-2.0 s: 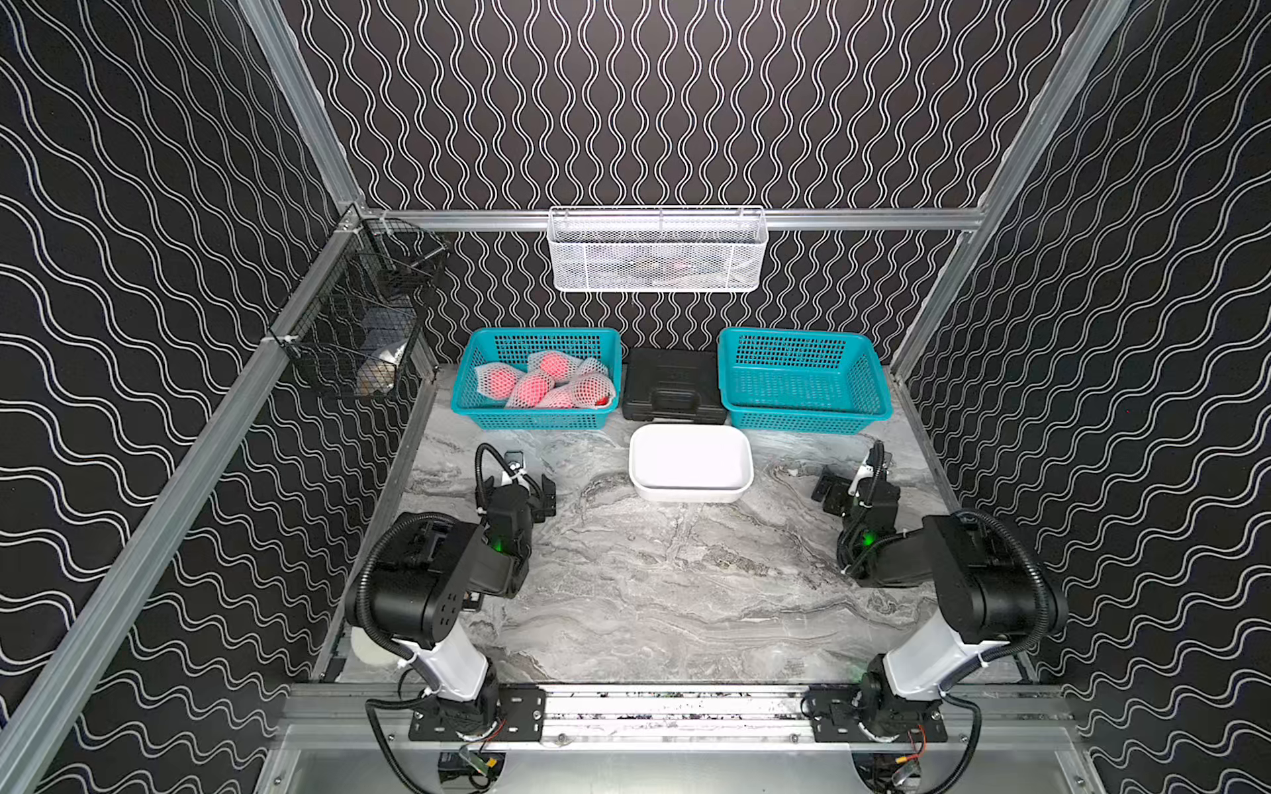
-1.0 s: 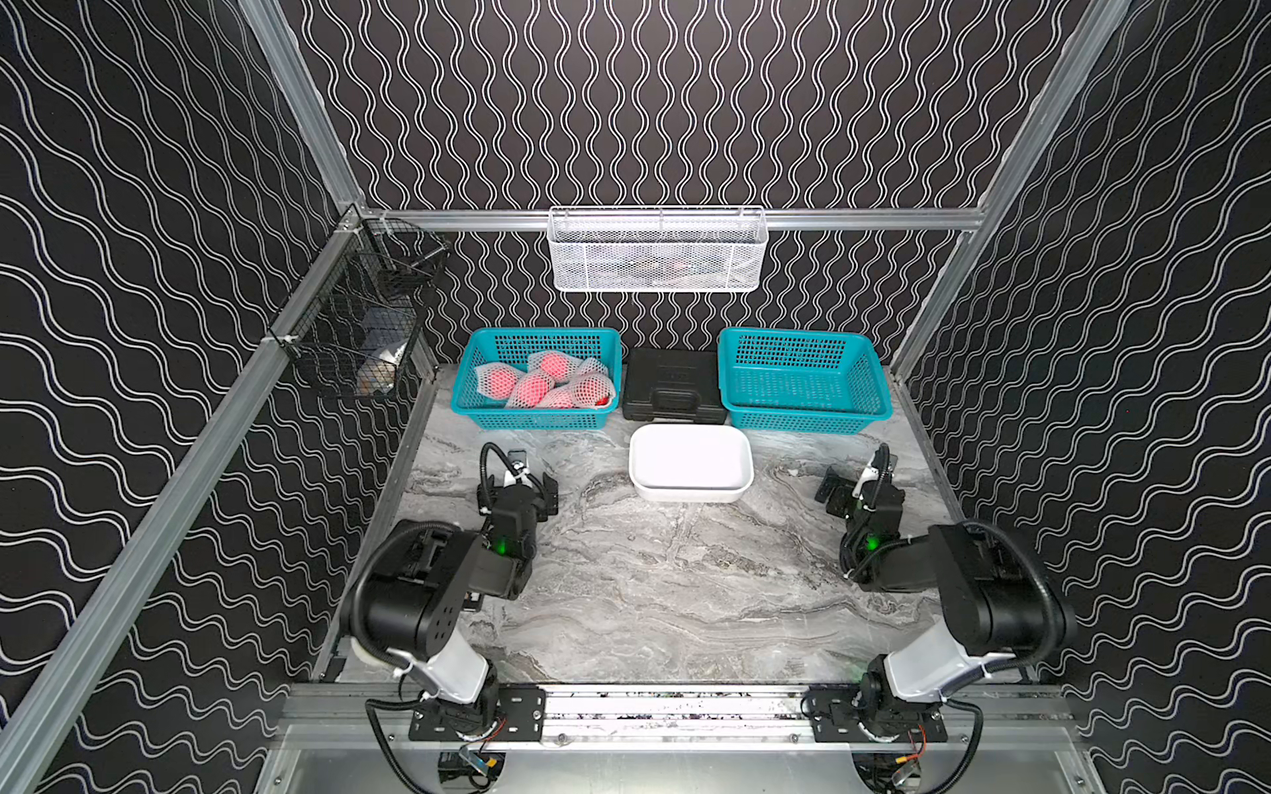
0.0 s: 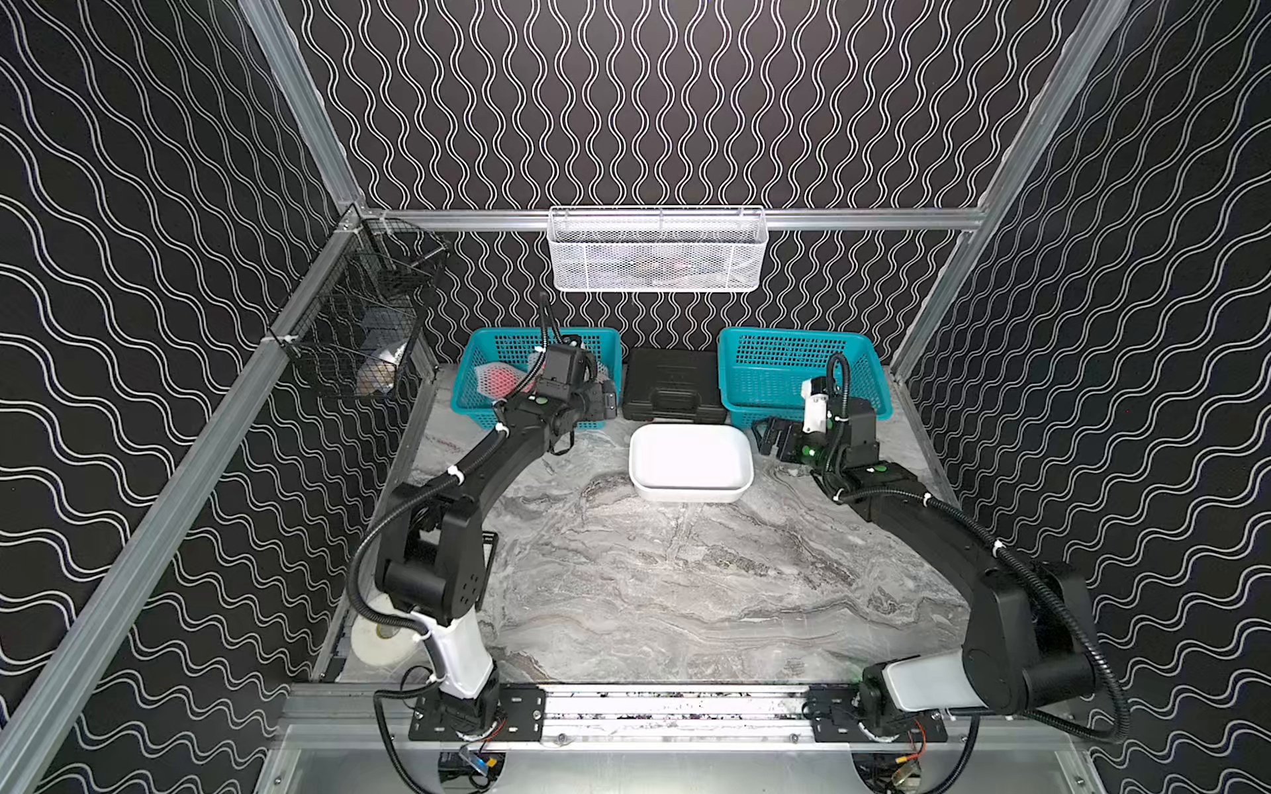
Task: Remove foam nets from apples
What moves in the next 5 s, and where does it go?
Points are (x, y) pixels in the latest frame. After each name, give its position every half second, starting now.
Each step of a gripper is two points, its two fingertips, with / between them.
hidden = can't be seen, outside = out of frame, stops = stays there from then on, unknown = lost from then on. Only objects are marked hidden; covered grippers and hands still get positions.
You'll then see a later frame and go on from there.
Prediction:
robot's left gripper: (566, 397)/(611, 395) (567, 391)/(611, 388) (563, 394)/(606, 390) (565, 390)/(607, 385) (561, 386)/(603, 378) (570, 389)/(610, 379) (585, 386)/(615, 379) (588, 388)/(621, 380) (591, 386)/(614, 381) (592, 376)/(612, 372) (583, 367)/(619, 360)
robot's right gripper: (753, 426)/(794, 432) (730, 457)/(769, 458) (720, 462)/(758, 461) (717, 463)/(753, 462) stops

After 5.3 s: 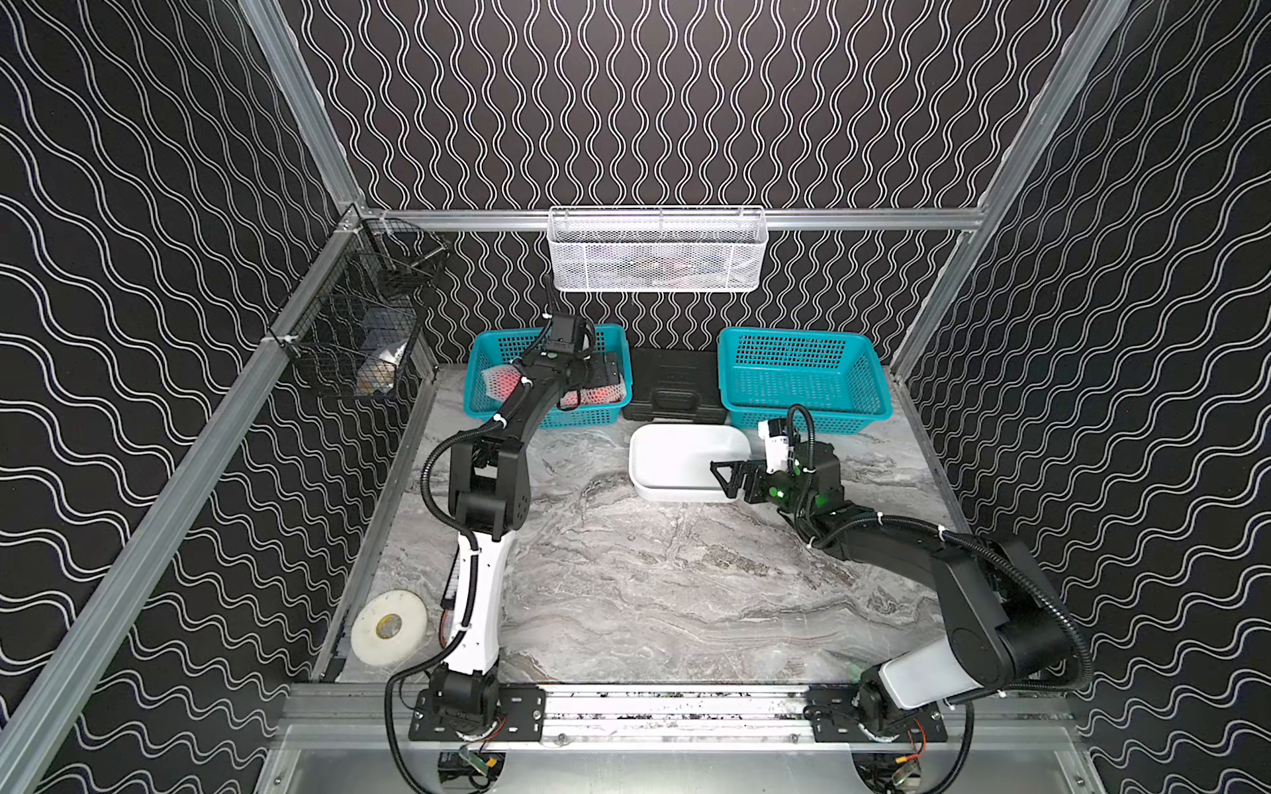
robot's left gripper: (578, 377)/(618, 370) (586, 382)/(624, 381) (601, 384)/(631, 389) (607, 388)/(630, 394) (608, 387)/(622, 391) (611, 386)/(622, 389) (611, 376)/(621, 379) (606, 372)/(625, 378) (603, 385)/(631, 393) (612, 389)/(634, 399) (613, 389)/(629, 397)

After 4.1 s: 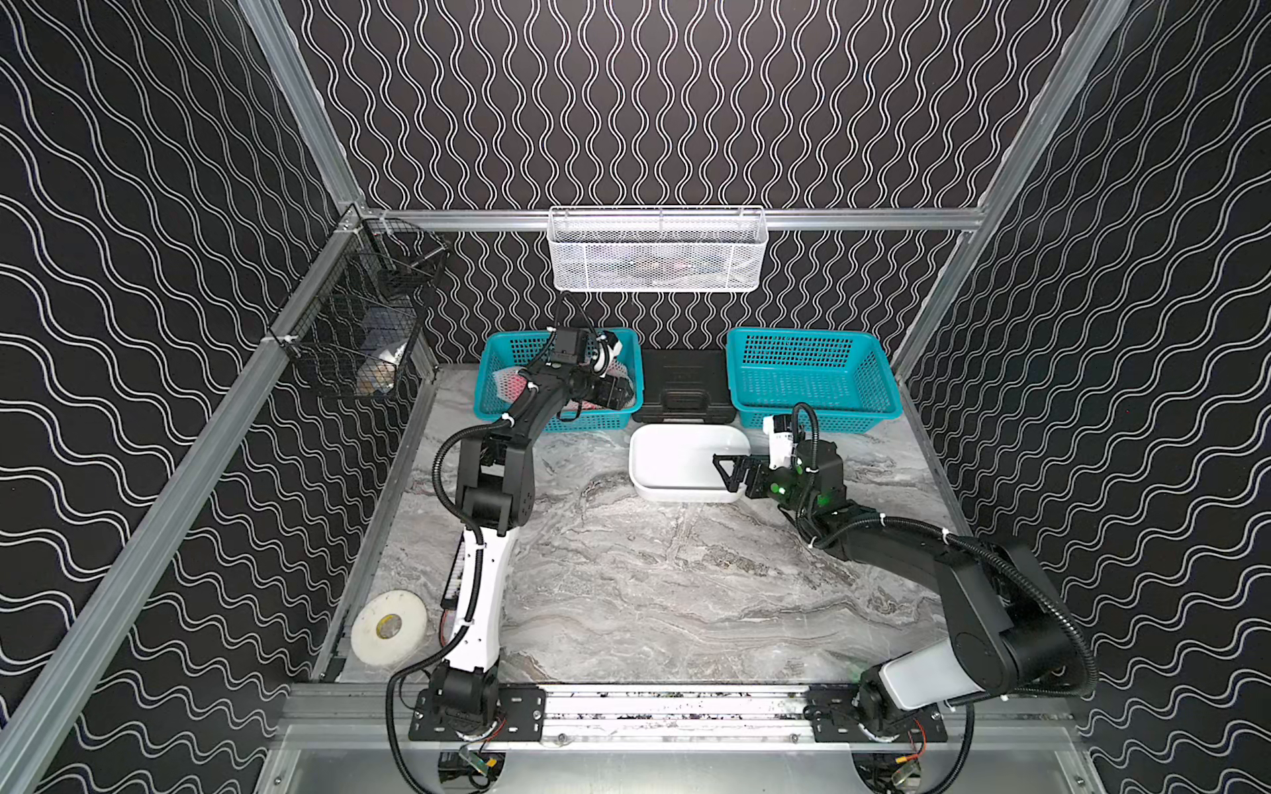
red apple: (616, 387) (616, 389) (617, 392) (618, 393) (618, 393) (613, 393) (611, 414) (638, 493) (675, 551) (683, 562) (683, 562)
white foam net: (616, 383) (616, 386) (617, 389) (618, 391) (618, 391) (612, 390) (608, 409) (637, 488) (675, 547) (683, 558) (683, 559)
robot's left gripper: (606, 386)/(633, 395) (612, 389)/(632, 399) (614, 389)/(628, 397) (618, 388)/(624, 391) (619, 388)/(621, 389) (614, 369)/(616, 370) (615, 379)/(617, 379) (641, 464)/(643, 465) (696, 536)/(698, 538) (670, 504)/(706, 526) (638, 502)/(675, 518)
robot's right gripper: (715, 460)/(749, 460) (715, 458)/(749, 459) (716, 454)/(750, 455) (718, 451)/(752, 453) (719, 449)/(754, 452) (722, 447)/(757, 451) (723, 447)/(757, 450) (724, 447)/(754, 452) (723, 507)/(753, 511) (717, 515)/(748, 518) (701, 535)/(732, 533)

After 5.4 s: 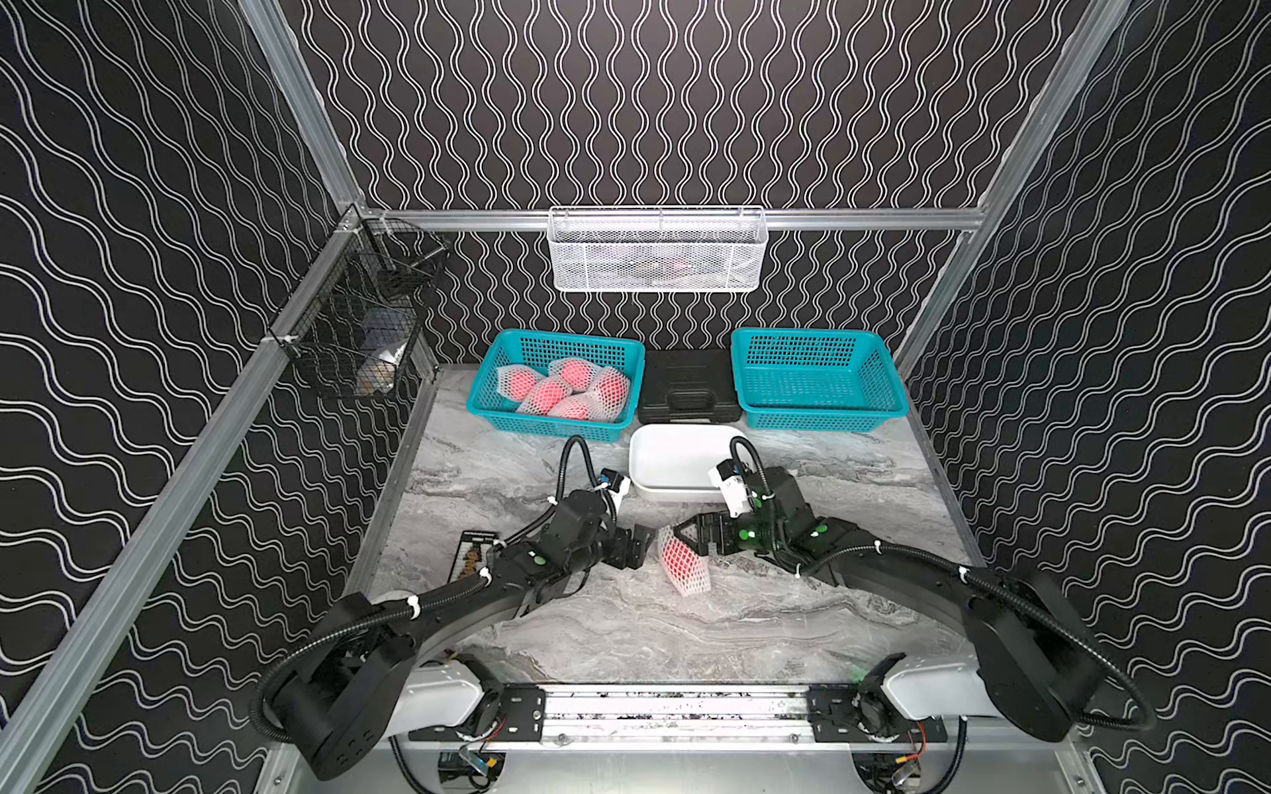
robot's right gripper: (675, 532)/(710, 525) (659, 542)/(696, 535) (657, 539)/(683, 533) (653, 532)/(687, 525) (650, 529)/(676, 526) (665, 535)/(678, 532) (665, 527)/(671, 526) (655, 519)/(678, 517) (650, 528)/(677, 524) (659, 538)/(670, 536) (664, 533)/(666, 532)

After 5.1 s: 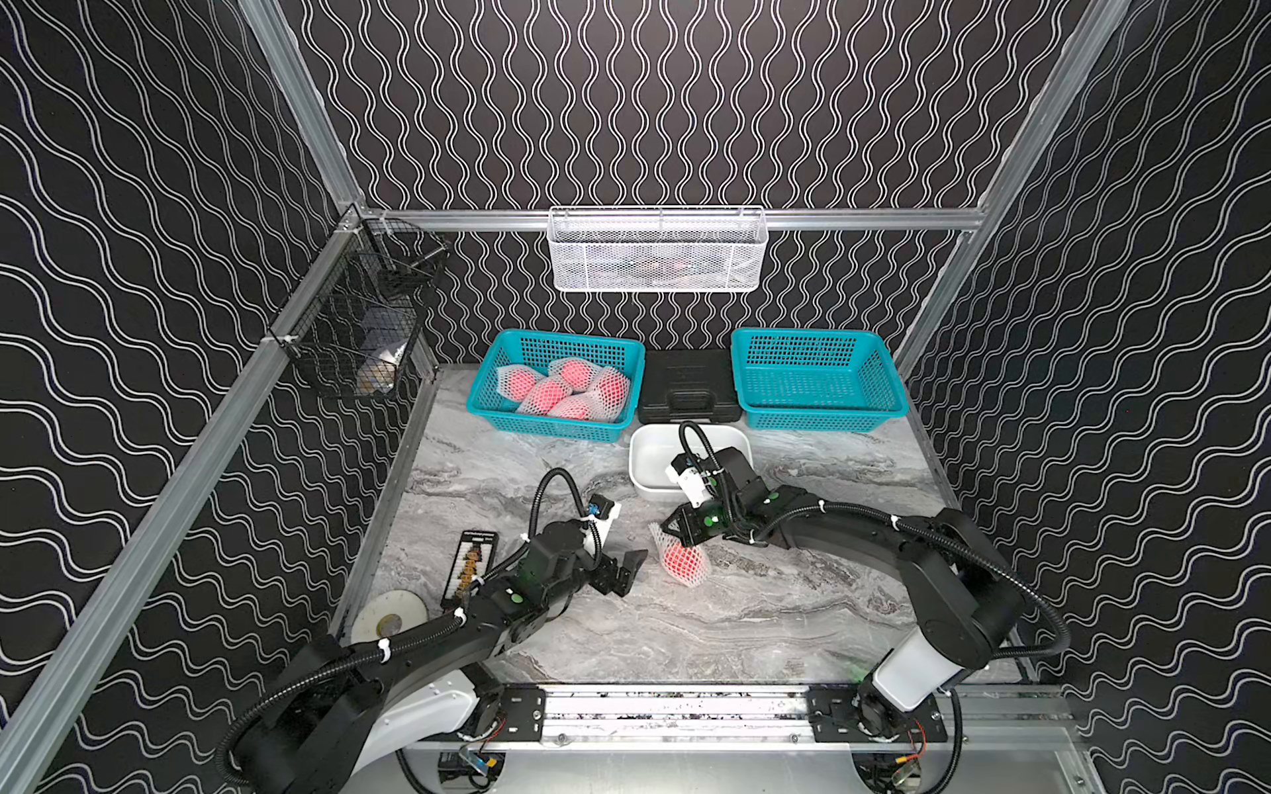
red apple: (681, 560) (674, 545) (674, 534) (677, 526) (695, 543) stops
white foam net: (681, 556) (674, 541) (673, 527) (675, 514) (682, 516) (681, 509) (683, 478) (688, 440) (686, 453) (691, 455) (698, 457)
robot's left gripper: (606, 528)/(647, 554) (606, 528)/(646, 555) (607, 527)/(647, 553) (607, 525)/(648, 552) (606, 530)/(646, 557) (606, 529)/(646, 556) (605, 521)/(646, 547) (611, 510)/(653, 534) stops
robot's right gripper: (663, 528)/(664, 528) (660, 515)/(662, 514) (669, 515)/(670, 514) (675, 489)/(676, 488) (677, 492)/(678, 492) (677, 484)/(678, 483) (686, 437)/(687, 436) (694, 412)/(694, 413) (692, 418)/(705, 427) (700, 428)/(724, 438) (718, 434)/(742, 439)

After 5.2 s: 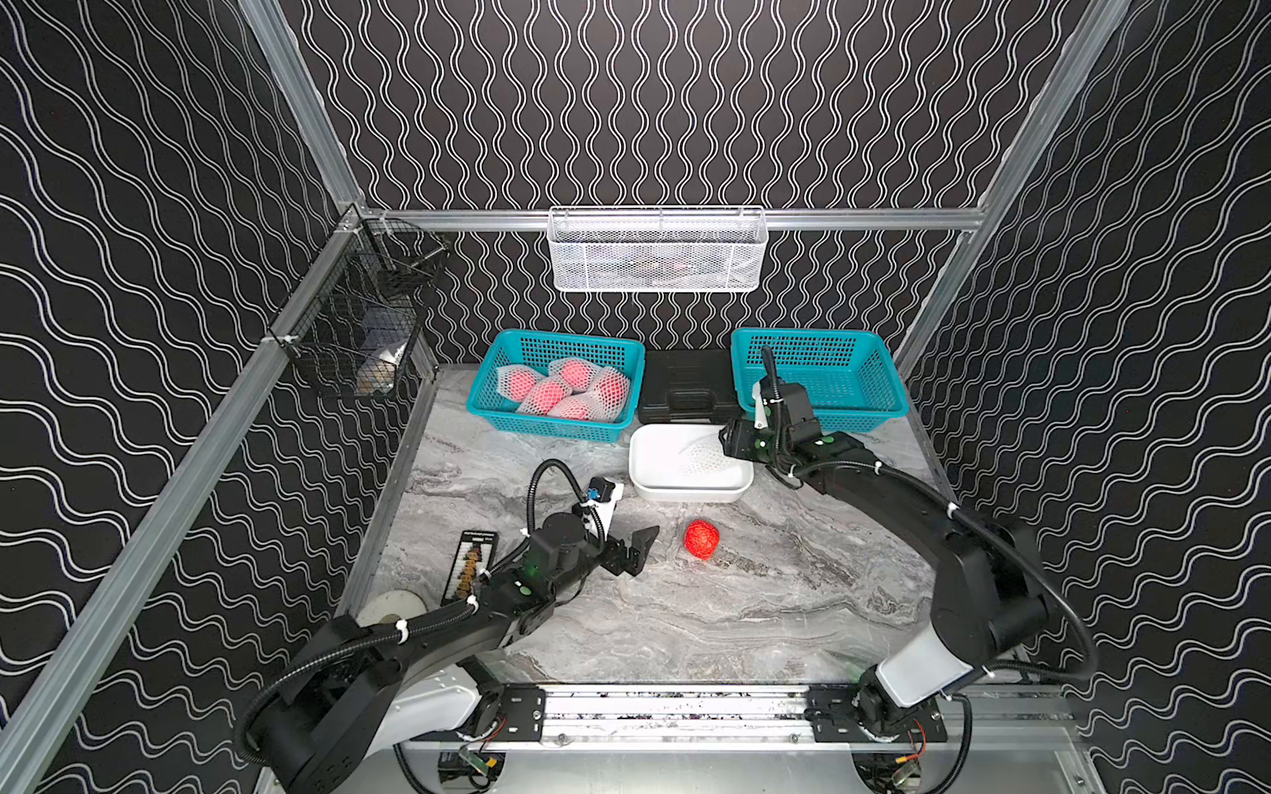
red apple: (701, 538) (701, 538) (699, 536) (734, 489) (826, 383) (825, 378) stops
robot's left gripper: (617, 507)/(658, 530) (616, 535)/(655, 559) (617, 547)/(657, 572) (618, 526)/(659, 554) (675, 475)/(715, 506) (656, 482)/(698, 511) (639, 499)/(682, 527) (629, 474)/(674, 497) (602, 407)/(647, 413) (549, 380)/(590, 380) (542, 386)/(583, 391)
robot's right gripper: (719, 435)/(749, 440) (686, 529)/(725, 520) (680, 550)/(716, 538) (695, 496)/(717, 492) (814, 377)/(829, 391) (835, 366)/(853, 377) (832, 363)/(864, 379) (832, 330)/(871, 348) (735, 377)/(776, 385) (690, 456)/(727, 450) (667, 500)/(698, 485)

